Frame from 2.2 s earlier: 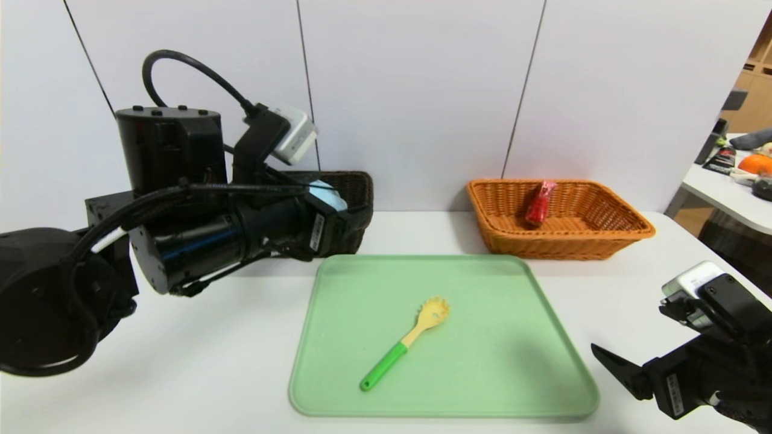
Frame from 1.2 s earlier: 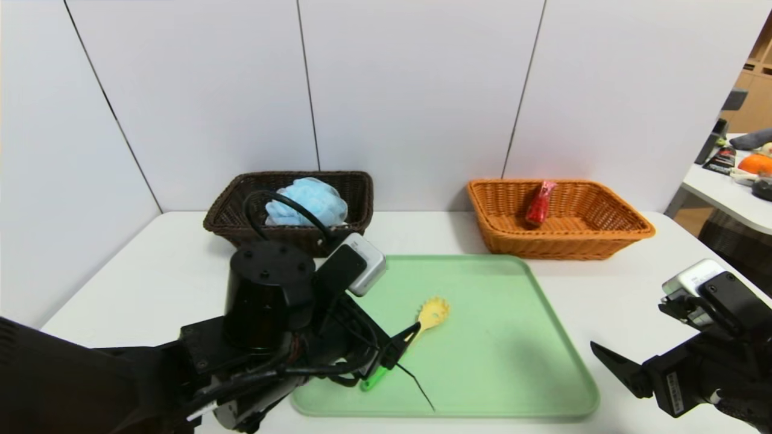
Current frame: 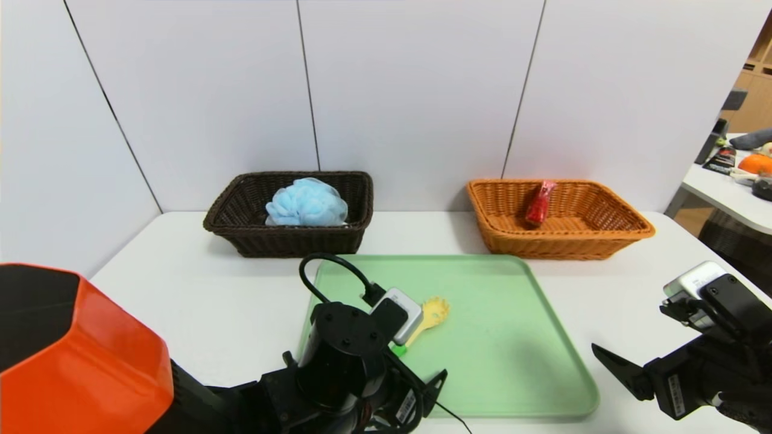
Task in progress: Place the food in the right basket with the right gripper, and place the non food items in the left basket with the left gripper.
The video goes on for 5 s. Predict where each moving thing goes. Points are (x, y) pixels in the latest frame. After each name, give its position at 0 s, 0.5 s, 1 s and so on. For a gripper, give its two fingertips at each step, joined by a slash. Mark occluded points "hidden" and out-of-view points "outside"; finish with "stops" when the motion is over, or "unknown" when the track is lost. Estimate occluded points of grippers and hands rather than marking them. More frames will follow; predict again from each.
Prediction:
robot's left gripper: (390, 325)/(443, 371) (379, 319)/(430, 358) (391, 327)/(416, 346) (420, 336)/(422, 337) (423, 331)/(424, 332) (406, 312)/(434, 334) (390, 314)/(435, 354) (379, 308)/(429, 351) (377, 309)/(426, 351) (372, 319)/(421, 359) (379, 327)/(412, 355)

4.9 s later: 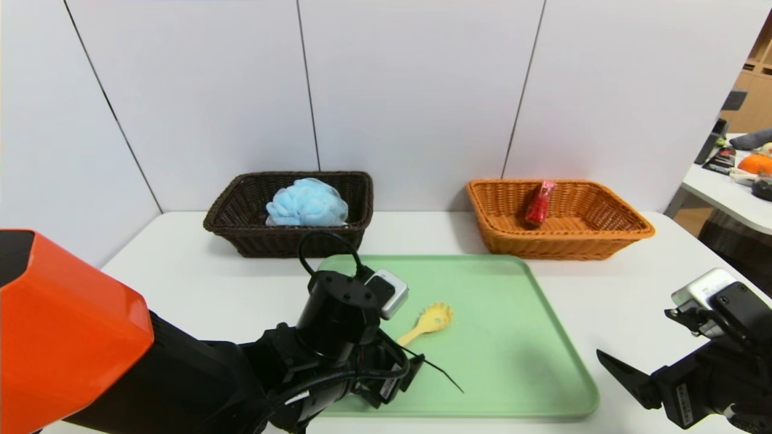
yellow pasta spoon with green handle: (403, 340) (402, 339) (396, 335) (389, 277) (353, 207) (324, 197) (315, 192) (307, 187) (298, 194) stops
robot's left gripper: (375, 324)/(417, 358) (390, 337)/(401, 346) (393, 337)/(397, 340) (397, 278)/(401, 282) (346, 197)/(351, 199) (322, 203)/(324, 207) (315, 198)/(316, 202) (311, 190)/(313, 193) (298, 197)/(299, 200) (294, 195)/(299, 207) (287, 179)/(300, 207)
robot's right gripper: (603, 355)/(666, 317) (603, 355)/(666, 317) (603, 355)/(666, 317) (603, 358)/(666, 319) (605, 357)/(668, 318) (607, 362)/(670, 321) (608, 370)/(671, 328) (610, 375)/(672, 334) (610, 382)/(671, 338) (611, 385)/(671, 341) (611, 390)/(671, 345)

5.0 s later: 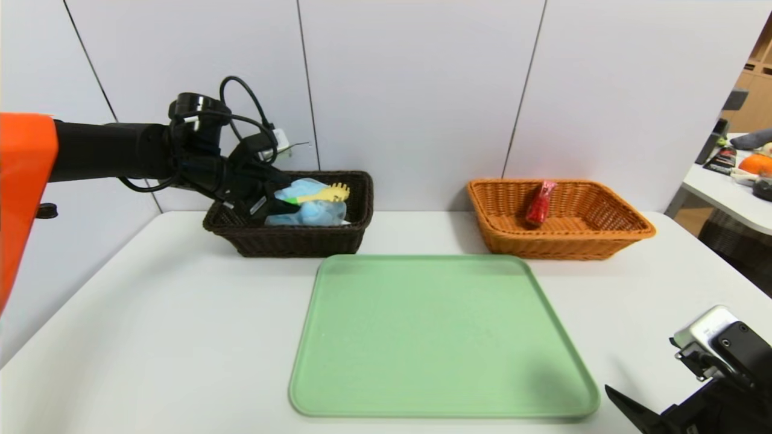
yellow pasta spoon with green handle: (302, 199) (306, 200) (319, 211) (330, 225) stops
robot's left gripper: (287, 179)/(300, 207) (278, 162)/(294, 199) (271, 154)/(288, 195) (267, 149)/(286, 193) (261, 154)/(278, 206) (217, 192)/(238, 258) (165, 254)/(202, 322) (107, 292)/(166, 346) (52, 344)/(124, 382) (13, 382)/(95, 406) outside/(79, 416)
robot's right gripper: (611, 390)/(671, 345) (618, 393)/(679, 346) (623, 394)/(684, 346) (624, 397)/(685, 348) (626, 399)/(688, 350) (628, 391)/(692, 342) (625, 373)/(690, 324) (625, 368)/(690, 319) (625, 364)/(691, 316) (641, 350)/(717, 311) (680, 325)/outside

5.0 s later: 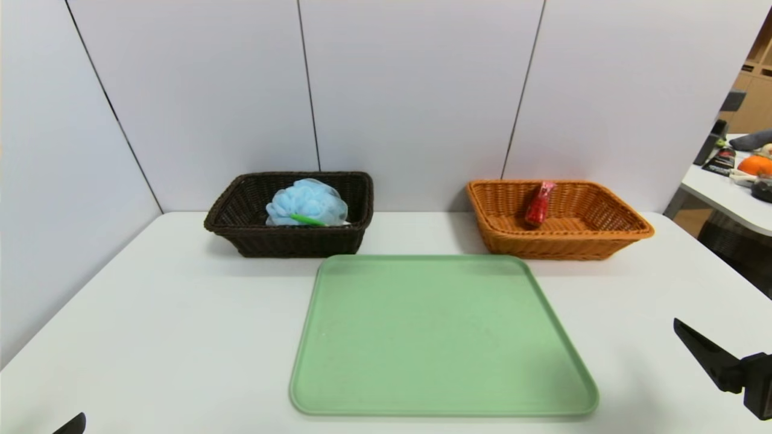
robot's left gripper: outside/(79, 416) outside outside outside outside outside outside outside outside stops
robot's right gripper: (680, 325)/outside (745, 323)/outside outside outside outside outside outside/(733, 330) outside stops

